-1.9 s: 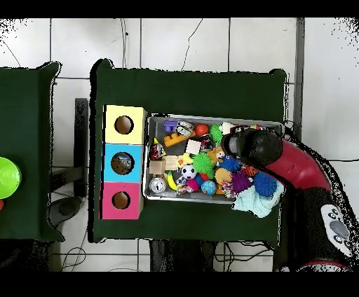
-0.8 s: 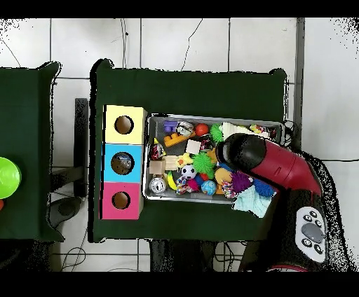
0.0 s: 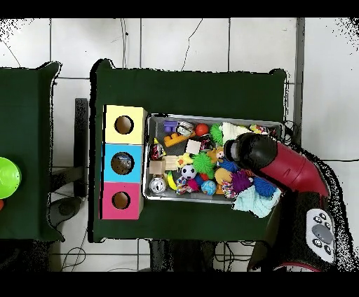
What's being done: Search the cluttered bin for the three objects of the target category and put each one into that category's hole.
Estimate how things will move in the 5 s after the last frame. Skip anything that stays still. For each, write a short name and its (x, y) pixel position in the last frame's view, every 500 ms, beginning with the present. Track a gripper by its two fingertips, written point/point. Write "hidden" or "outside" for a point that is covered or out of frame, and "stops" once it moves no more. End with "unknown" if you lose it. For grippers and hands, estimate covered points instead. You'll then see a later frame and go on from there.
gripper: (247, 146)/(247, 158) (246, 142)/(245, 153) (249, 139)/(247, 150) (249, 140)/(246, 151) (244, 139)/(241, 150) (244, 143)/(240, 154) (261, 156)/(256, 166) (263, 159)/(258, 168) (251, 150)/(246, 159) (245, 145)/(241, 154) (246, 142)/(242, 152)

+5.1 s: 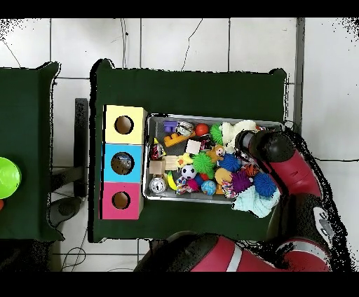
cream cloth: (242, 136) (242, 136) (242, 136) (242, 136) (242, 136) (241, 137) (241, 137) (239, 138) (227, 138) (206, 147) (222, 154)
gripper: (246, 142)/(242, 152) (246, 141)/(242, 151) (246, 141)/(242, 151) (245, 141)/(241, 151) (247, 142)/(243, 152) (246, 147)/(246, 148) (247, 148)/(247, 148) (247, 148)/(247, 148) (231, 148)/(231, 148) (226, 154)/(226, 154) (242, 160)/(242, 160)

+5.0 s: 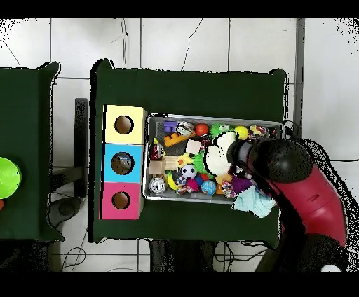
cream cloth: (222, 154) (239, 163) (232, 172) (228, 178) (242, 181) (249, 183) stops
gripper: (240, 159)/(240, 159) (255, 170)/(255, 170) (247, 182)/(247, 182) (242, 188)/(242, 188) (260, 194)/(260, 194) (270, 195)/(269, 197) (275, 182)/(269, 192) (264, 178)/(259, 189) (248, 177)/(245, 189) (265, 167)/(262, 180) (285, 157)/(284, 170)

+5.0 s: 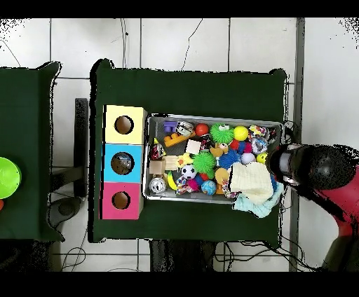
gripper: (286, 154)/(285, 167) (283, 142)/(286, 155) (278, 136)/(283, 147) (273, 127)/(277, 139) (269, 121)/(274, 133) (265, 118)/(271, 129) (261, 116)/(268, 127) (261, 117)/(268, 127) (265, 119)/(274, 128) (271, 123)/(278, 132) (271, 126)/(277, 136)

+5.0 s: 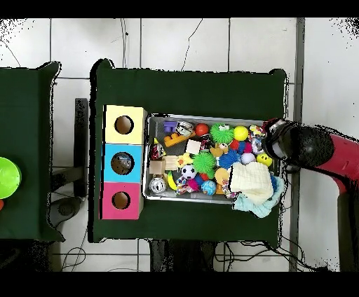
gripper: (270, 126)/(277, 136) (269, 130)/(276, 139) (266, 129)/(273, 138) (260, 126)/(266, 135) (255, 125)/(261, 134) (256, 124)/(262, 132) (262, 126)/(268, 135) (262, 127)/(268, 136) (252, 128)/(259, 136) (250, 129)/(257, 138) (258, 140)/(265, 148)

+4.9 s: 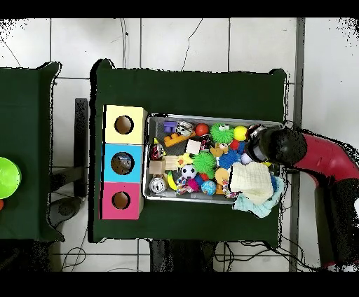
gripper: (254, 135)/(261, 143) (263, 143)/(270, 152) (265, 149)/(272, 157) (262, 151)/(268, 159) (264, 151)/(270, 159) (270, 149)/(275, 158) (273, 147)/(278, 156) (275, 145)/(279, 155) (278, 135)/(283, 145) (273, 130)/(280, 139) (261, 125)/(269, 133)

